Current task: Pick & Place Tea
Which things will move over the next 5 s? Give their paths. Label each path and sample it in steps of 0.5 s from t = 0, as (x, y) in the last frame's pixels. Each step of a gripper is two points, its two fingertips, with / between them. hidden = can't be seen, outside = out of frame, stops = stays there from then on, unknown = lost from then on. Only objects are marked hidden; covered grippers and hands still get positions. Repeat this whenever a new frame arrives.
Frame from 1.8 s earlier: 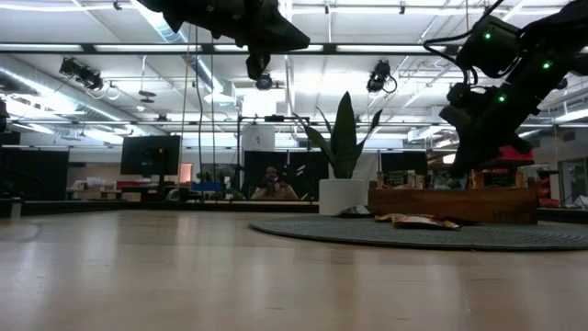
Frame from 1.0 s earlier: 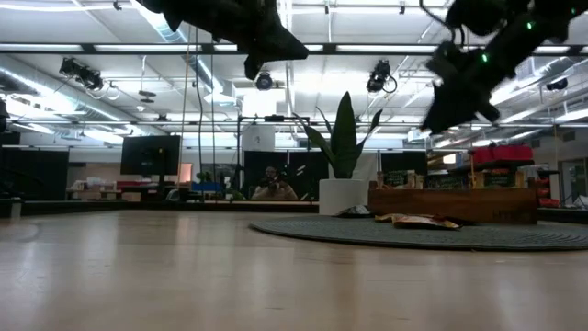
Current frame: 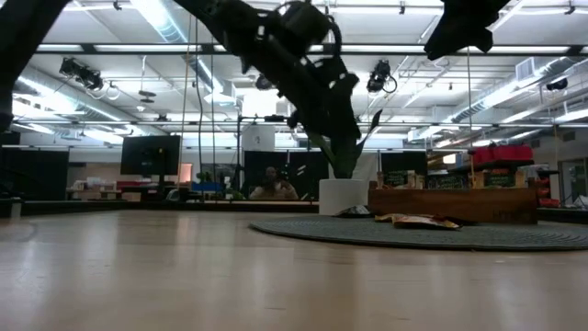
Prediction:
dark tea packet: (354, 211) (354, 211) (354, 211) (354, 213) (350, 211) (343, 207) (338, 188) (349, 103) hidden hidden hidden
robot's left gripper: (345, 138)/(359, 134) (340, 187)/(356, 183) (344, 202)/(362, 199) (342, 208)/(359, 208) (339, 219)/(356, 217) (340, 223)/(345, 223) (343, 191)/(343, 191) (348, 80)/(348, 80) outside outside outside
robot's right gripper: (425, 52)/(429, 59) (426, 53)/(430, 60) (425, 52)/(428, 59) (425, 50)/(428, 58) (425, 50)/(428, 58) (425, 50)/(428, 58) (425, 50)/(428, 58) (408, 31)/(412, 40) outside/(374, 2) outside outside

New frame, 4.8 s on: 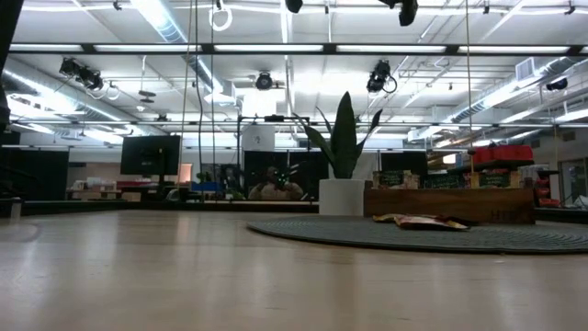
dark tea packet: hidden hidden hidden hidden hidden (407, 32) (371, 31) (358, 28) (359, 22) hidden hidden
robot's left gripper: outside outside outside outside (324, 15)/(325, 14) (334, 10)/(335, 9) (346, 17)/(347, 4) (353, 25)/(355, 12) (354, 19)/(355, 19) outside outside
robot's right gripper: outside outside outside outside (407, 4)/(407, 4) (426, 21)/(426, 21) (384, 25)/(384, 25) (375, 23)/(375, 23) (372, 15)/(372, 17) outside outside

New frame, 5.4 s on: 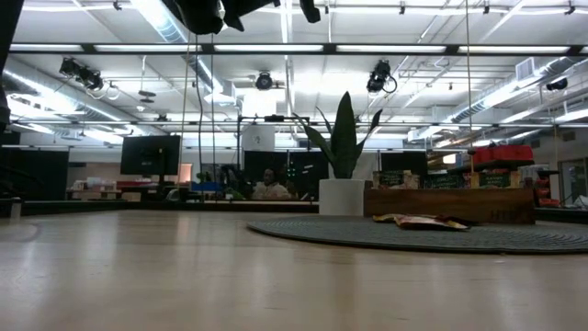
dark tea packet: hidden hidden hidden hidden (407, 19) (423, 98) (436, 165) (439, 180) stops
robot's right gripper: outside outside outside outside (414, 11)/(414, 11) (434, 115)/(434, 115) (436, 161)/(436, 161) (437, 173)/(437, 173) stops

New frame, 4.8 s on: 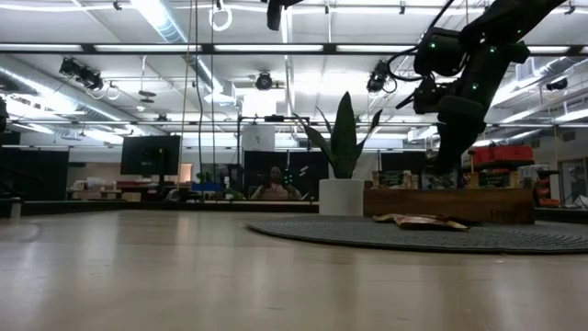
robot's left gripper: outside outside outside outside outside outside outside (328, 13)/(328, 13) (323, 55)/(326, 48) (319, 62)/(323, 52) (316, 66)/(320, 56)
robot's right gripper: (437, 172)/(437, 172) (439, 173)/(439, 173) (436, 165)/(439, 167) (442, 164)/(447, 166) (445, 170)/(451, 172) (439, 161)/(444, 164) (445, 153)/(452, 157) (452, 134)/(458, 139) (447, 96)/(448, 101) (472, 165)/(455, 170) (465, 224)/(439, 215)

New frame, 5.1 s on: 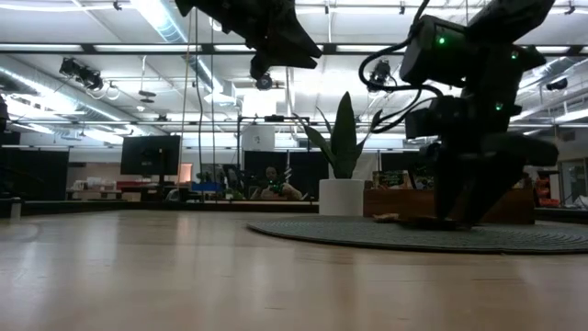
orange and red tea packet: (434, 223) (447, 222) (447, 218) (427, 208) (429, 216) (429, 219) (424, 208) (402, 148) (380, 88) (360, 39) (352, 33)
robot's left gripper: (316, 66)/(320, 56) (314, 68)/(318, 58) (314, 68)/(318, 58) (313, 72)/(315, 64) (308, 99)/(309, 93) (310, 96)/(312, 89) (310, 96)/(313, 89) (310, 96)/(313, 89) (309, 91)/(314, 85) (333, 29)/(339, 20) (333, 21)/(339, 11)
robot's right gripper: (463, 228)/(439, 219) (456, 227)/(445, 222) (458, 224)/(457, 224) (416, 139)/(416, 140) (437, 166)/(431, 169) (440, 210)/(434, 210) (432, 225)/(429, 223) (421, 204)/(421, 204) (386, 118)/(386, 118) (363, 46)/(363, 46) (352, 29)/(352, 29)

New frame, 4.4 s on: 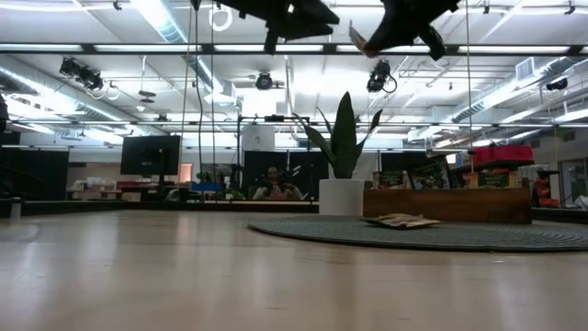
orange and red tea packet: (362, 40) (354, 35) (346, 29) (338, 23) (341, 34) (343, 46) (330, 61) (323, 66) (321, 67) (332, 70) (390, 87)
robot's left gripper: (333, 33)/(338, 23) (333, 24)/(338, 14) (334, 17)/(339, 6) (331, 22)/(336, 12) (332, 26)/(332, 26) (331, 46)/(331, 46) (307, 71)/(307, 71) (299, 68)/(299, 67) (299, 67)/(299, 67) (299, 72)/(299, 67) (284, 71)/(287, 60)
robot's right gripper: (365, 50)/(365, 50) (353, 31)/(353, 31) (351, 29)/(351, 29) (341, 30)/(341, 30) (334, 22)/(336, 25) outside/(366, 5) outside/(345, 14) (315, 37)/(312, 55) (313, 52)/(312, 56) (319, 63)/(319, 63) (383, 76)/(383, 76)

